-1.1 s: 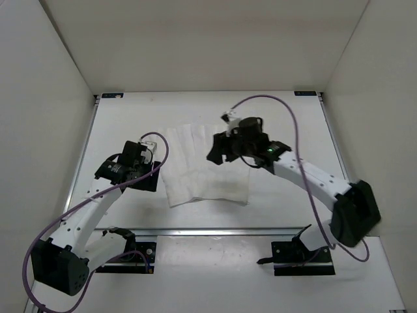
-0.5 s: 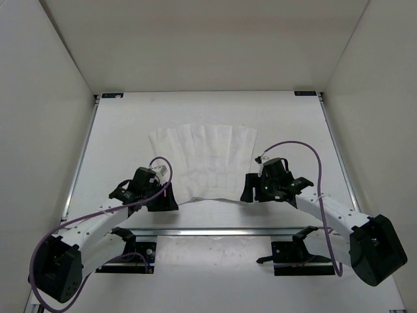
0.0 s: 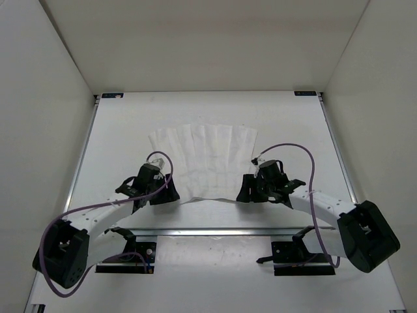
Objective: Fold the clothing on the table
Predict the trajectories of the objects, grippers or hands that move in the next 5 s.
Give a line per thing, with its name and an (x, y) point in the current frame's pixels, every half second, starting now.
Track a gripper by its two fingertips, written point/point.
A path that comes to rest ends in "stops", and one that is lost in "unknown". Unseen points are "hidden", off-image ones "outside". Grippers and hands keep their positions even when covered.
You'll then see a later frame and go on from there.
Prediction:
white pleated skirt: (206, 162) (207, 143) (210, 130) (213, 171) (213, 183) (210, 169) (209, 155) (217, 165) (216, 172) stops
left gripper: (180, 198)/(171, 175) (177, 163)/(176, 160) (172, 152)/(172, 149) (174, 195)/(173, 192) (171, 190)/(171, 187) (175, 167)/(175, 164) (174, 156)/(173, 153) (175, 166)/(175, 163) (172, 161)/(176, 157) (167, 157)/(175, 151) (166, 180)/(173, 175)
right gripper: (237, 200)/(244, 175) (235, 161)/(237, 158) (239, 147)/(240, 145) (250, 196)/(251, 193) (256, 204)/(257, 202) (252, 172)/(252, 170) (253, 160)/(253, 157) (256, 176)/(257, 173) (257, 165)/(254, 162) (260, 154)/(251, 150) (265, 182)/(255, 177)

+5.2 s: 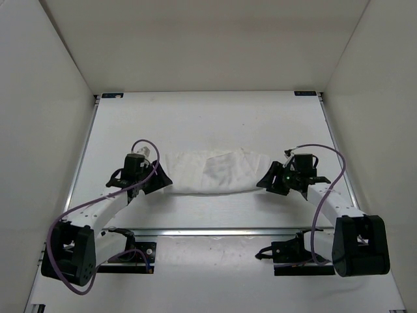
white pleated skirt: (216, 171) (216, 171) (216, 171) (217, 169) (214, 168) (210, 169) (206, 170) (204, 171) (204, 170) stops
left gripper: (166, 186)/(173, 183) (169, 191)/(174, 188) (171, 191)/(172, 189) (178, 191)/(179, 189) (188, 188)/(189, 186) (188, 188)/(189, 186) (188, 188)/(189, 186) (186, 188)/(188, 186) (183, 188)/(185, 185) (176, 187)/(178, 184) (180, 184)/(161, 163)
right gripper: (267, 190)/(256, 185) (263, 193)/(255, 187) (258, 187)/(256, 185) (260, 171)/(260, 169) (243, 157)/(243, 154) (214, 162)/(212, 159) (195, 176)/(194, 173) (186, 184)/(184, 181) (188, 175)/(186, 173) (201, 180)/(199, 177) (204, 173)/(202, 171)

